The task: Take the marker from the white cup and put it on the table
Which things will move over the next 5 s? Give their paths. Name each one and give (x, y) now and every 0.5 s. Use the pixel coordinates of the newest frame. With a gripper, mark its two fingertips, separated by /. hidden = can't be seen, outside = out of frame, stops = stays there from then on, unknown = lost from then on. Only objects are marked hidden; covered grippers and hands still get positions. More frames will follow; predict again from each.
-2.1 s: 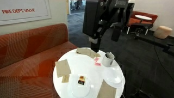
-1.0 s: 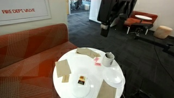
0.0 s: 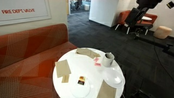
gripper: (130, 26)/(124, 30) (130, 34)/(125, 38) (127, 39)/(122, 44) (123, 45)/(118, 50) (119, 49)/(115, 53) (116, 51)/(113, 54) (114, 52)/(111, 55) (112, 54)/(110, 56) (112, 55)/(110, 57) (110, 56)/(109, 58) (109, 57)/(108, 58)

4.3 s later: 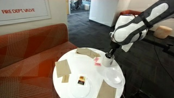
black marker: (108, 59) (108, 59) (108, 59) (108, 59) (108, 58) (109, 52) (108, 45) (105, 41) (101, 45) (98, 51) (95, 57)
gripper: (111, 56)/(109, 58) (110, 56)/(108, 58) (109, 57)/(107, 58) (108, 58)/(108, 58) (108, 56)/(108, 57) (109, 50)/(109, 51) (109, 41)/(109, 42) (106, 38)/(105, 39) (101, 40)/(100, 41) (97, 47)/(96, 48) (94, 55)/(94, 56)

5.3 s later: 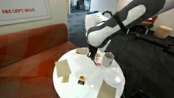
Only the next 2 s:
black marker: (93, 61) (93, 64) (93, 67) stops
gripper: (93, 59)/(93, 60) (93, 62)/(93, 63) (93, 61)/(91, 65) (93, 52)/(89, 59) (99, 43)/(94, 50)

